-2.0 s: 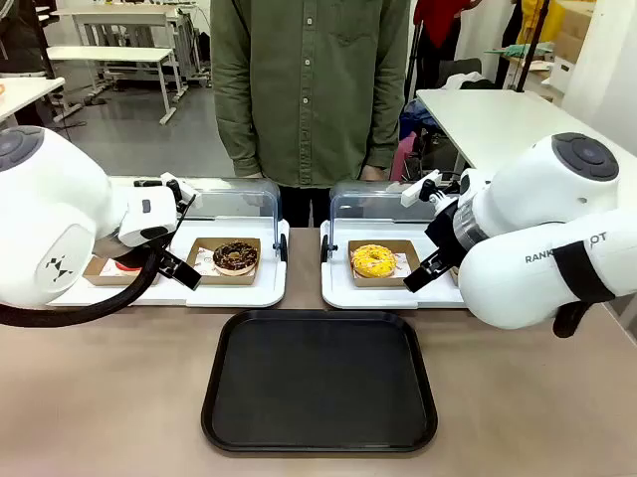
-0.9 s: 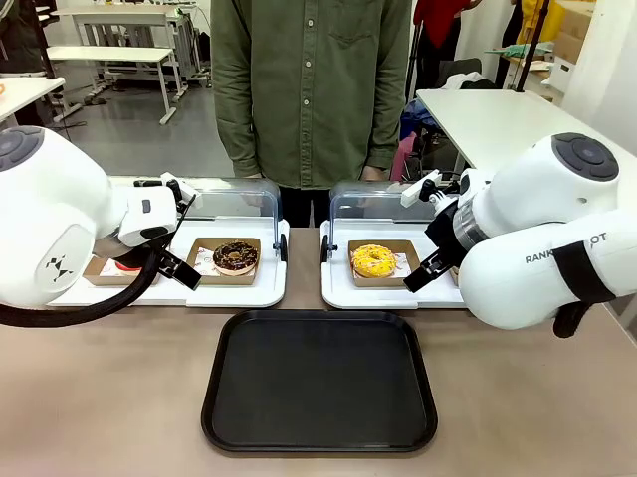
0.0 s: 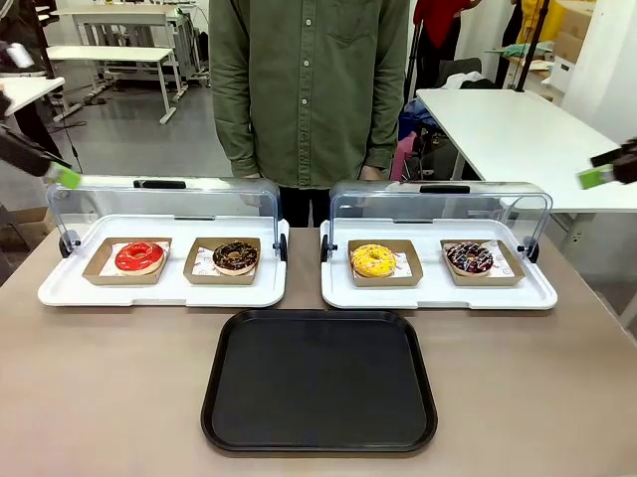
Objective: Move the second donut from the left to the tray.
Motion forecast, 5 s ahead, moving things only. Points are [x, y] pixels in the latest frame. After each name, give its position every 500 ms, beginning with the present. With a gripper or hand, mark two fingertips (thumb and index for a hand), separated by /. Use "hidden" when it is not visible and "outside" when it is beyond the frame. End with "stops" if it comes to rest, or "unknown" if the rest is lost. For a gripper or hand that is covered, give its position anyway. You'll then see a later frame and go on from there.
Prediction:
robot's left gripper: [78, 185]/[70, 172] [18, 195]/[32, 179] stops
robot's right gripper: [594, 167]/[581, 180] [633, 169]/outside outside outside stops

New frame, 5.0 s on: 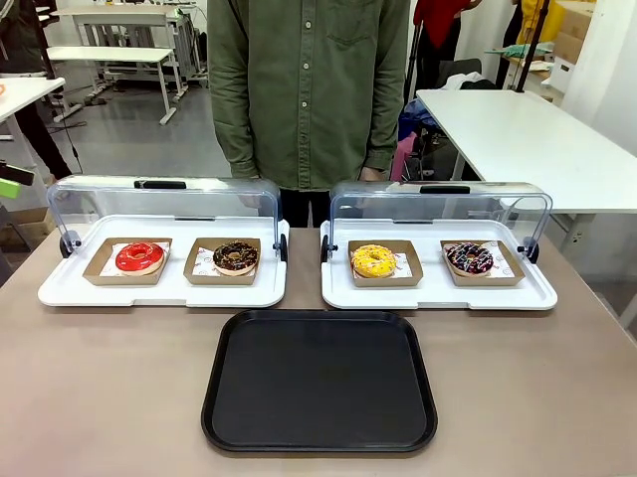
hand on the left: [260, 197]/[255, 208] [258, 195]/[253, 207] [229, 135]/[234, 155] [231, 157]/[235, 181] [231, 162]/[235, 188] stops
hand on the right: [360, 194]/[364, 206] [360, 194]/[364, 206] [358, 195]/[362, 207] [357, 193]/[361, 205] [347, 190]/[351, 202] [345, 188]/[349, 200] [358, 194]/[362, 206] [369, 195]/[373, 207] stops
robot's left gripper: [17, 193]/[31, 178] [17, 193]/[31, 178] [17, 193]/[31, 178] [17, 193]/[31, 178] [17, 193]/[31, 178] [17, 193]/[31, 178] [17, 193]/[31, 178] [53, 191]/[76, 172] [111, 227]/[136, 203] [152, 261]/[170, 229] [187, 288]/[201, 254]

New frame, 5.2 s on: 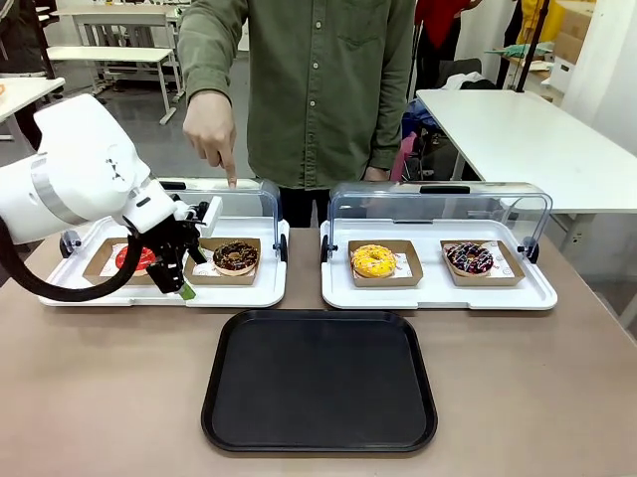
chocolate sprinkle donut in cardboard box: [224, 260] [224, 260] [224, 260] [224, 260] [224, 260] [225, 260] [229, 258] [229, 256] [227, 252] [224, 245] [227, 246]
hand on the left: [228, 160]/[233, 188] [228, 160]/[233, 188] [228, 160]/[233, 188] [228, 160]/[233, 188] [228, 160]/[233, 188] [228, 161]/[233, 189] [228, 161]/[233, 189] [242, 156]/[246, 178] [255, 163]/[257, 180] [262, 181]/[261, 195] [268, 196]/[264, 207]
robot's left gripper: [190, 295]/[203, 261] [192, 293]/[205, 260] [193, 291]/[206, 258] [191, 287]/[204, 255] [193, 287]/[206, 256] [201, 277]/[202, 274] [199, 277]/[200, 274] [198, 277]/[198, 276] [199, 276]/[200, 275] [194, 263]/[195, 262] [188, 265]/[188, 265]

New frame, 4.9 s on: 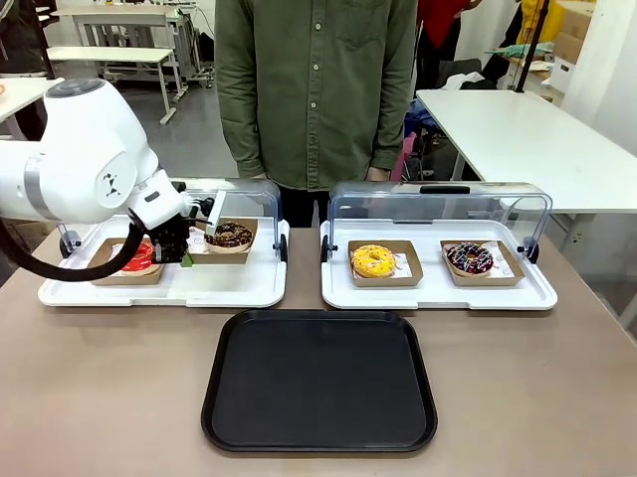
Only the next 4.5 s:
chocolate sprinkle donut in cardboard box: [221, 241] [252, 269] [284, 298] [304, 323] [316, 343] [323, 357] stops
robot's left gripper: [188, 262]/[188, 261] [198, 289]/[198, 288] [239, 321]/[239, 320] [277, 373]/[277, 372] [288, 392]/[288, 391] [286, 397]/[286, 395] [285, 399]/[286, 394] [280, 410]/[285, 374] [287, 396]/[294, 337] [284, 395]/[293, 336]

